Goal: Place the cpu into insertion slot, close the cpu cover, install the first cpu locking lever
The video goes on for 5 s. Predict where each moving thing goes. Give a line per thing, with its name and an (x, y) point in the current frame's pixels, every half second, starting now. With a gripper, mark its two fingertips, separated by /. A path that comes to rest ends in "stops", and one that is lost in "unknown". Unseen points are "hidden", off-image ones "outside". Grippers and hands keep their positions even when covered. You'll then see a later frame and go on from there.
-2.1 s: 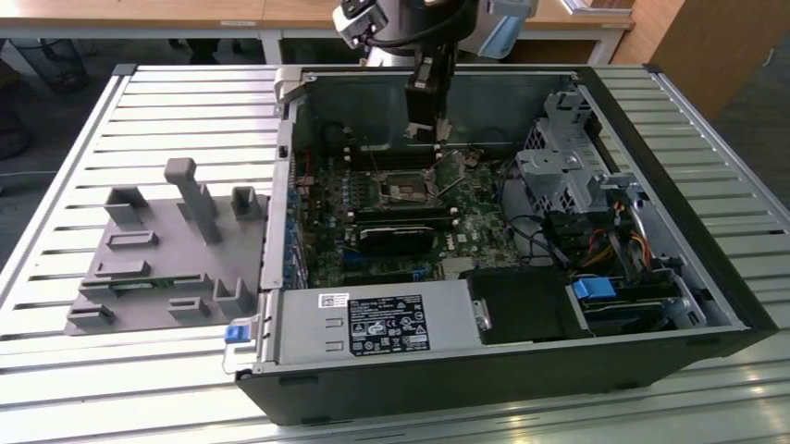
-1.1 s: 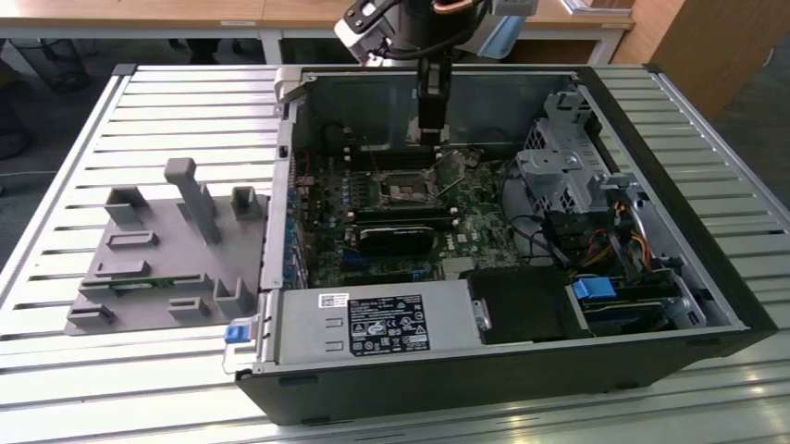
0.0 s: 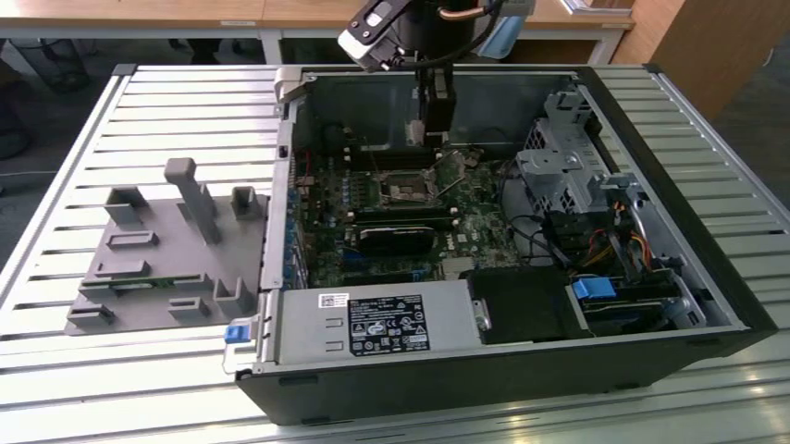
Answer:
silver square CPU: (427, 132) (426, 134) (426, 135) (425, 137) (424, 140) (422, 145) (421, 149) (421, 153) (421, 156) stops
gripper: (436, 171)/(431, 145) (435, 172)/(430, 147) (435, 173)/(429, 148) (436, 174)/(427, 149) (435, 178)/(426, 153) (433, 182)/(425, 157) (432, 185)/(424, 161) (431, 191)/(423, 166) stops

